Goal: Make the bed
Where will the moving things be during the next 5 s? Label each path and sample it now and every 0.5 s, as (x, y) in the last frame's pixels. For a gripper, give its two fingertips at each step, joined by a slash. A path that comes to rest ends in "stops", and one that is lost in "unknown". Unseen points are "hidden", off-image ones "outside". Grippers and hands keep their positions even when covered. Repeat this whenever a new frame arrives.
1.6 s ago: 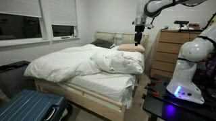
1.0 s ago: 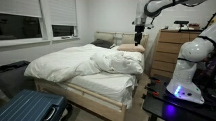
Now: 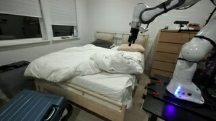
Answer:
gripper: (133, 44)/(129, 46) (131, 45)/(127, 47) (131, 46)/(126, 48) (131, 47)/(126, 49) (129, 51)/(124, 53) (126, 55)/(121, 57) (126, 57)/(121, 59) (125, 59)/(121, 61) (123, 60)/(122, 60) (126, 59)/(125, 59) (132, 55)/(131, 55)

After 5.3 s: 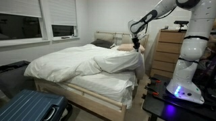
white duvet: (86, 62) (87, 62) (88, 62) (89, 63) (89, 64) stops
gripper: (138, 52)/(138, 52) (144, 48)/(144, 48) (145, 46)/(145, 46) (146, 45)/(146, 46) (146, 42)/(146, 44) (140, 39)/(138, 42) (137, 40)/(134, 43) (137, 44)/(134, 46) (138, 49)/(134, 51) (139, 54)/(136, 56) (138, 57)/(136, 59)

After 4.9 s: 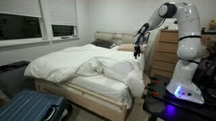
gripper: (139, 57)/(136, 59) (136, 59)/(135, 61) (133, 59)/(132, 61) (130, 63)/(130, 65) (129, 65)/(129, 67) (129, 66)/(129, 67) (128, 65)/(128, 65) (128, 60)/(128, 60) (128, 56)/(128, 56) (127, 53)/(127, 53) (126, 53)/(126, 53)

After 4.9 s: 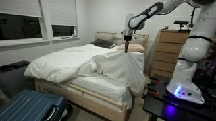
white duvet: (89, 65) (90, 65) (90, 65) (90, 66) (91, 68) (92, 70) (93, 71) (94, 73) stops
gripper: (126, 52)/(126, 52) (124, 56)/(124, 56) (123, 61)/(123, 61) (124, 69)/(124, 69) (118, 77)/(118, 77) (115, 81)/(115, 81) (114, 82)/(115, 83) (110, 78)/(114, 82) (104, 70)/(106, 76) (104, 65)/(104, 71) (99, 66)/(96, 72)

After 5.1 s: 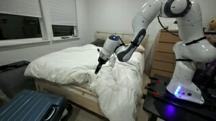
gripper: (98, 67)/(96, 73) (101, 71)/(96, 77) (103, 70)/(98, 75) (102, 73)/(97, 78) (103, 75)/(98, 81) (104, 76)/(99, 81) (105, 77)/(100, 81) (103, 79)/(101, 80) (100, 79)/(100, 79) (95, 80)/(95, 80) (94, 85)/(94, 86)

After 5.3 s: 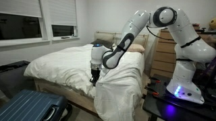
gripper: (94, 85)/(94, 86) (95, 84)/(94, 85) (91, 82)/(86, 86) (92, 73)/(86, 77) (102, 69)/(96, 74) (112, 65)/(108, 69) (117, 62)/(116, 66) (119, 60)/(121, 64) (121, 61)/(125, 64) (122, 64)/(125, 67) (122, 67)/(125, 71)

